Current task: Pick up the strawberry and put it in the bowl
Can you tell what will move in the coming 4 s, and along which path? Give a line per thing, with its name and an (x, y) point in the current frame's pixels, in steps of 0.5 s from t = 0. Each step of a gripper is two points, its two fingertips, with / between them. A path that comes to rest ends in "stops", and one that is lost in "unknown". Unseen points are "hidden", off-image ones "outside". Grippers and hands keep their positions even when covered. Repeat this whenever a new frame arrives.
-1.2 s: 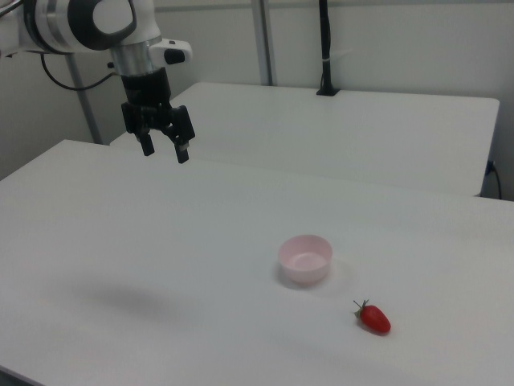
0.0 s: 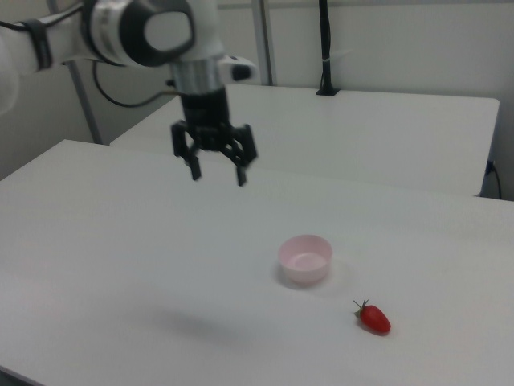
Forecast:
red strawberry: (373, 318) (373, 318) (373, 318) (373, 318) (369, 308) (358, 282) (346, 256) (321, 257) (300, 261)
gripper: (241, 183)/(200, 178) (318, 228)/(269, 230) (362, 259)/(317, 270) (387, 291)/(347, 310) (386, 308)/(368, 319) (388, 307)/(372, 317) (359, 255)/(341, 263) (315, 226)/(294, 233) (297, 207)/(257, 210)

